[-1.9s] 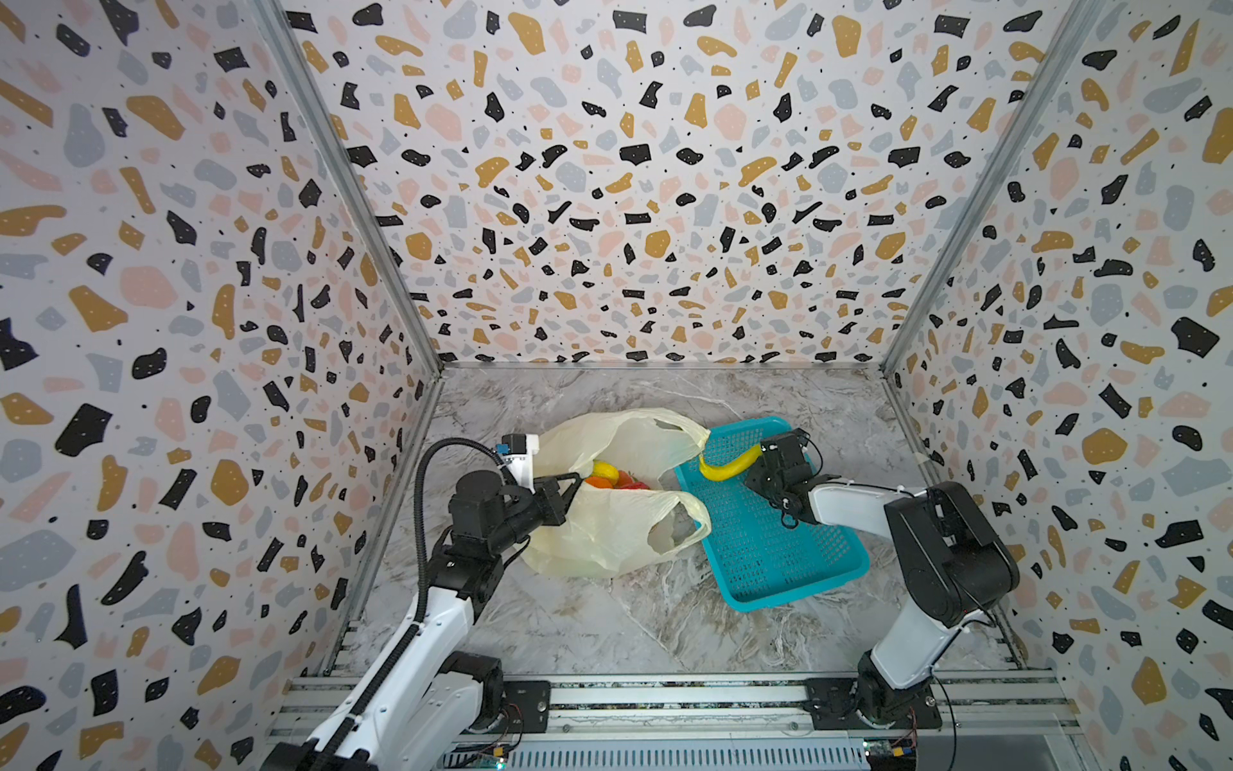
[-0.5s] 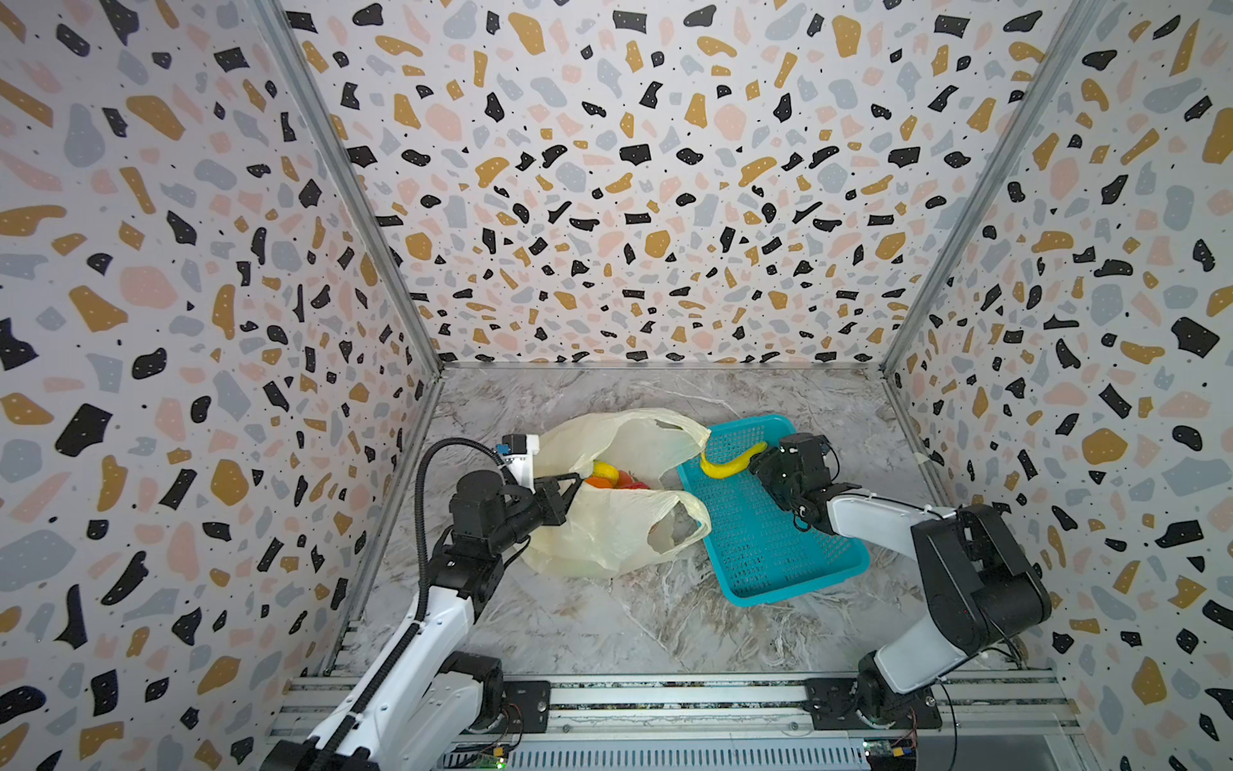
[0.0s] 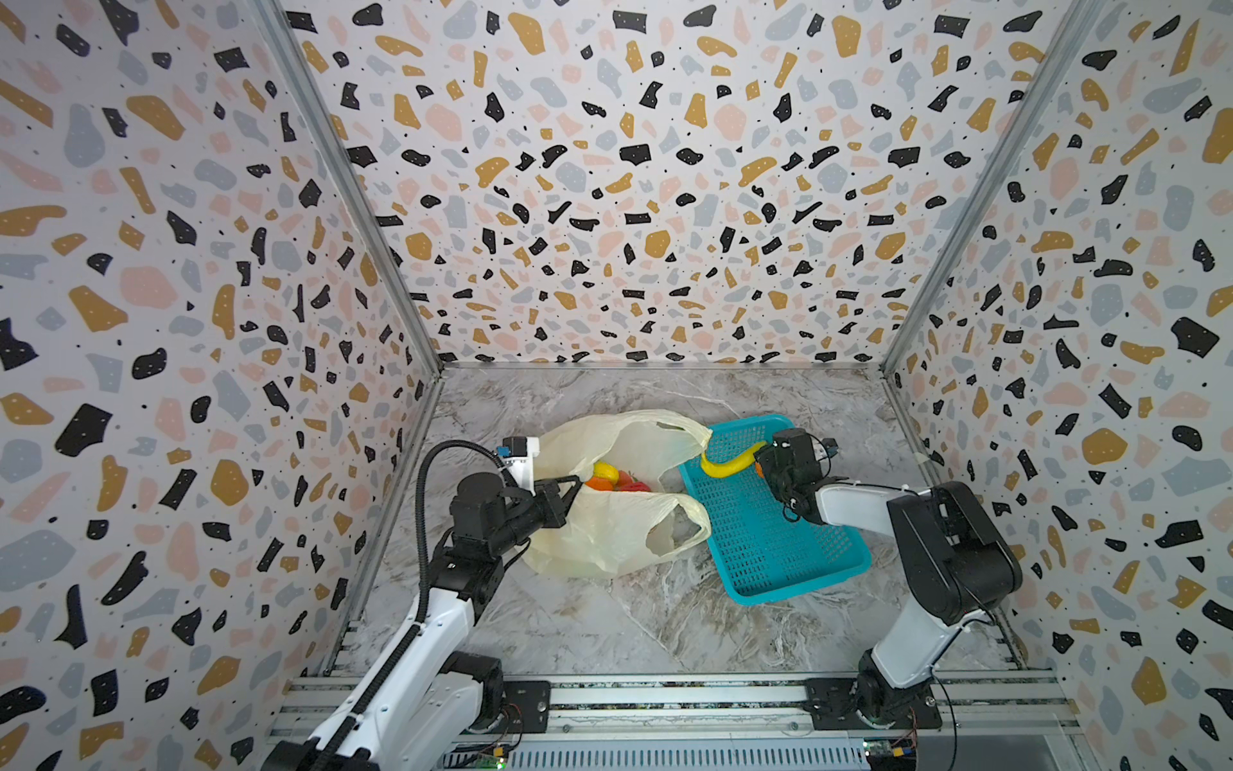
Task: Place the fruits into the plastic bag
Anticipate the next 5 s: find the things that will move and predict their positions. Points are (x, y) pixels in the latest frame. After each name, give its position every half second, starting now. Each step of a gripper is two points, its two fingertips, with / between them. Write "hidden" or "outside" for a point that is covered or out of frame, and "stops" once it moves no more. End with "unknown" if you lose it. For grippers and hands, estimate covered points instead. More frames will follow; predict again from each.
yellow banana: (730, 465) (721, 466) (721, 466) (717, 461) (714, 464) (711, 467) (708, 468) (704, 472) (711, 482) (727, 482) (706, 490)
right gripper: (755, 468)/(767, 447) (753, 463)/(769, 443) (751, 459)/(767, 443) (746, 451)/(757, 430) (742, 464)/(756, 442) (738, 476)/(754, 455) (721, 480)/(735, 458) (693, 480)/(698, 457) (698, 490)/(705, 476) (717, 490)/(728, 483) (703, 499)/(702, 488)

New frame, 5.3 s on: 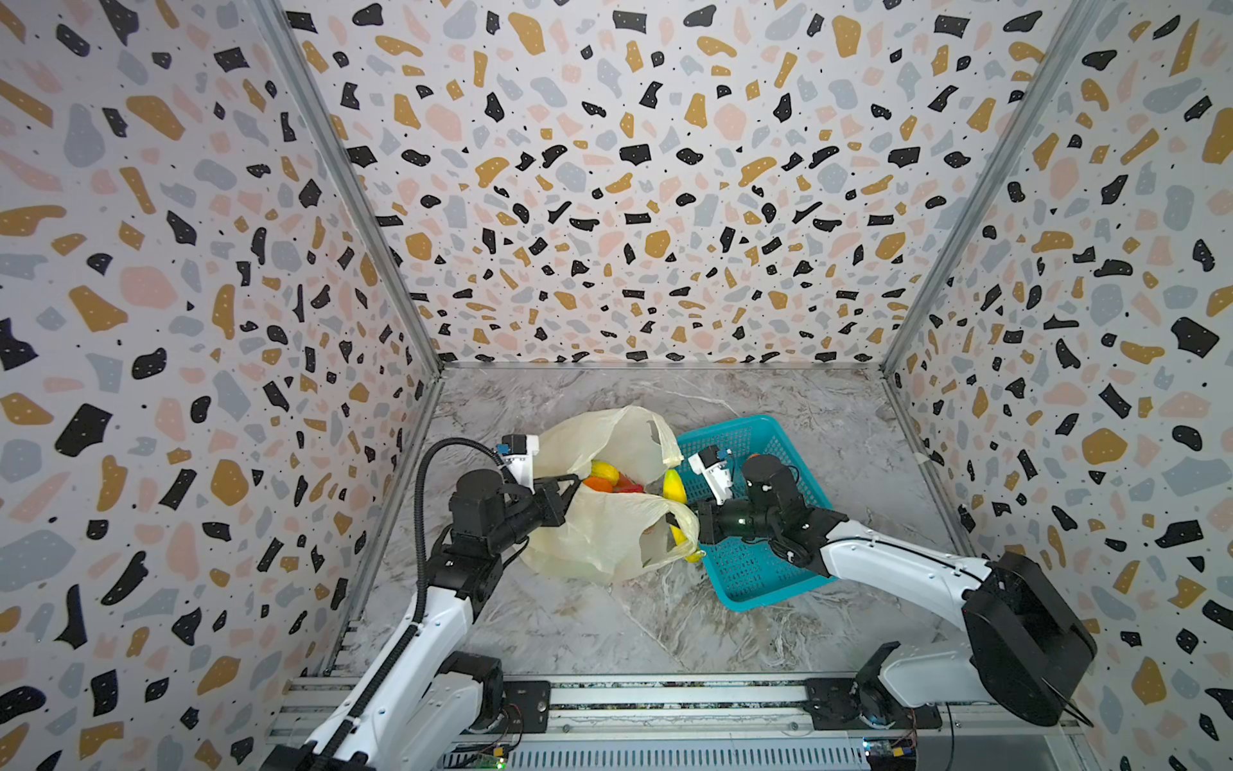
yellow banana: (678, 513) (676, 524) (648, 470) (613, 476) stops
small orange: hidden hidden hidden (758, 463) (757, 463) hidden (755, 465) hidden hidden (736, 470) (726, 484)
right gripper: (680, 522)/(680, 509) (672, 530)/(672, 517) (646, 481)/(640, 471) (615, 486)/(609, 473) (637, 501)/(626, 479) (707, 512)/(691, 482) (751, 491)/(748, 468) (737, 469)/(756, 449) (735, 459)/(750, 437) (736, 467)/(741, 443) (719, 477)/(733, 456)

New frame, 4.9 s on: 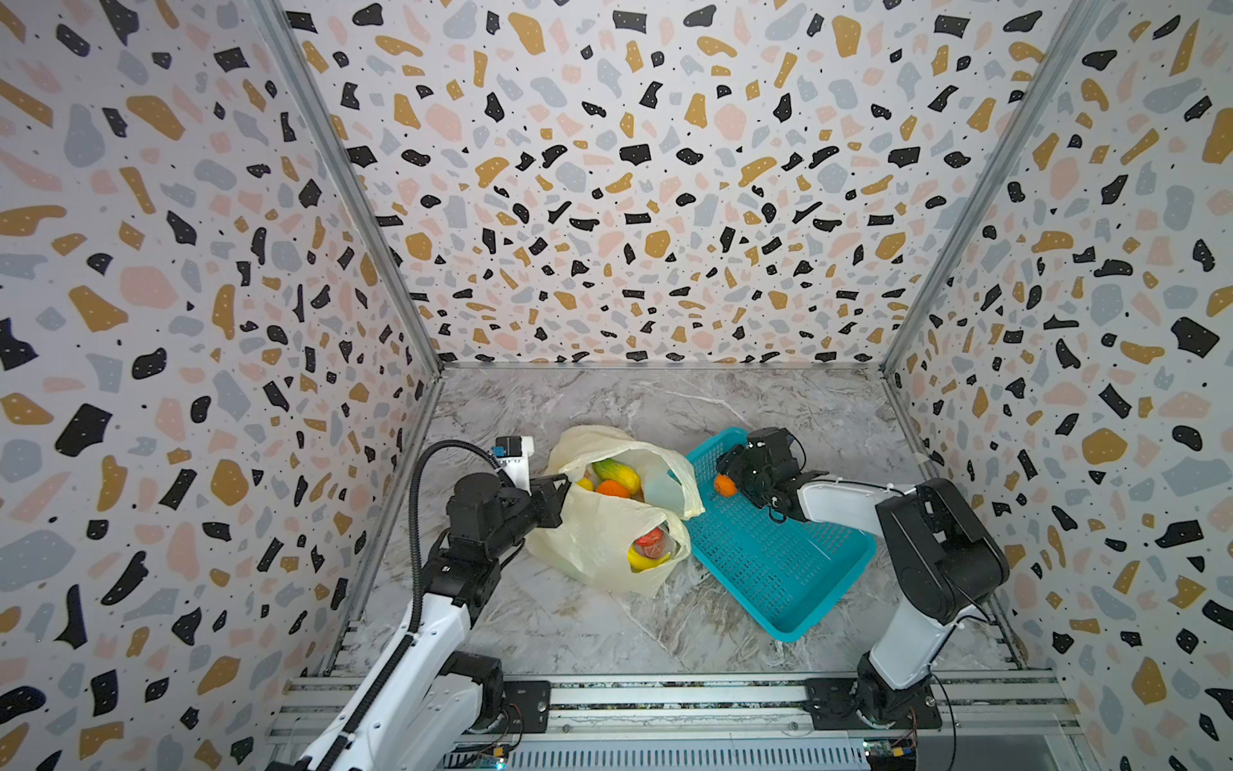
small orange: (726, 484) hidden hidden hidden (663, 453) (624, 486) (600, 490) (611, 492) (611, 491) (611, 490) hidden
left gripper: (568, 476)/(570, 482) (568, 476)/(570, 482) (568, 476)/(570, 482) (568, 476)/(570, 482) (568, 476)/(570, 482) (568, 476)/(570, 482) (565, 476)/(567, 482) (551, 476)/(555, 482) (551, 476)/(555, 482) (546, 476)/(550, 482) (529, 478)/(533, 484)
right gripper: (721, 474)/(734, 453) (709, 493)/(726, 472) (706, 496)/(721, 477) (700, 494)/(707, 475) (660, 475)/(649, 454) (618, 502)/(610, 484) (593, 508)/(581, 484) (649, 530)/(626, 509) (677, 546)/(665, 531) (651, 534)/(643, 525) (620, 483)/(615, 475)

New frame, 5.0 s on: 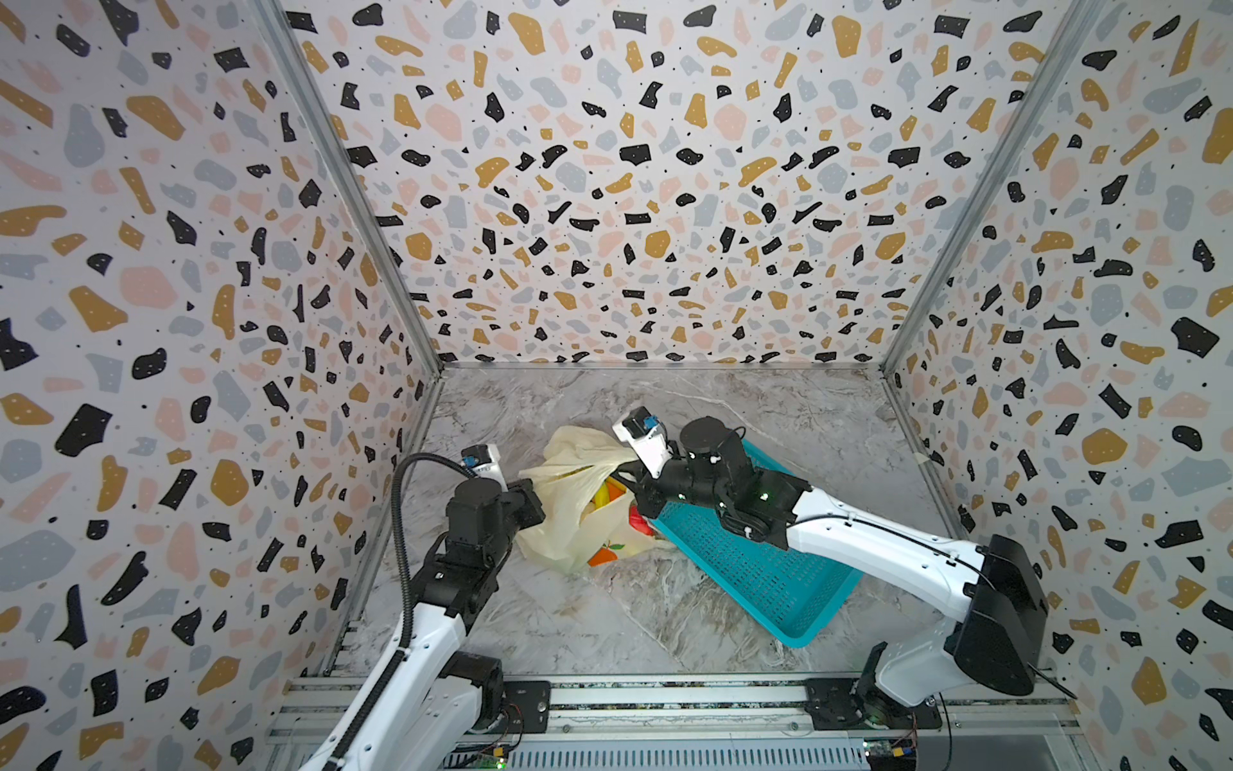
teal plastic basket: (761, 540) (761, 540) (759, 540) (759, 540) (759, 540) (790, 548) (769, 553) (768, 554) (761, 563) (749, 577) (742, 584)
pale yellow plastic bag: (589, 501) (564, 474) (588, 441) (603, 441) (610, 446) stops
left gripper: (528, 478)/(532, 484) (512, 463)/(518, 468) (537, 438)/(543, 443) (487, 454)/(508, 439) (470, 466)/(493, 445) (470, 495)/(499, 480) (471, 495)/(500, 482) (478, 490)/(510, 478) (493, 465)/(537, 463) (470, 483)/(522, 472) (462, 486)/(522, 474)
right gripper: (618, 480)/(613, 472) (566, 407)/(561, 399) (609, 362)/(605, 355) (711, 431)/(699, 399) (806, 507)/(809, 477) (802, 549)/(810, 529) (757, 479)/(780, 461) (838, 432)/(851, 410) (825, 474)/(863, 478) (802, 474)/(851, 480) (792, 478)/(848, 480)

